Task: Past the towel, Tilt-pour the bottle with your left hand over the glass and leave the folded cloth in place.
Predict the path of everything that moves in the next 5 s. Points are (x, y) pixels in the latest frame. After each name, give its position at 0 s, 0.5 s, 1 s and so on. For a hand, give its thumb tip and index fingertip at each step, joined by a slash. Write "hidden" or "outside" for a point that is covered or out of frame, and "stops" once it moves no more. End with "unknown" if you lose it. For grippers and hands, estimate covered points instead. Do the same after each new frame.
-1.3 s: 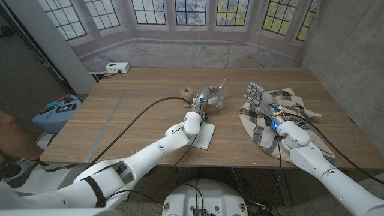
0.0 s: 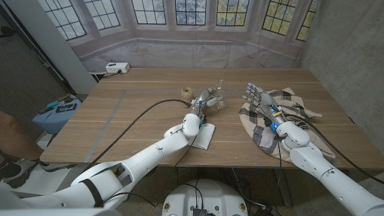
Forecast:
left robot hand: (223, 98)/(220, 88) (223, 99)/(220, 88) (223, 99)/(220, 89) (223, 99)/(220, 89) (223, 99)/(220, 89) (224, 98)/(221, 90) (224, 100)/(221, 91) (221, 100)/(218, 89) (218, 99)/(214, 88) (215, 96)/(212, 88) (213, 93)/(210, 88)

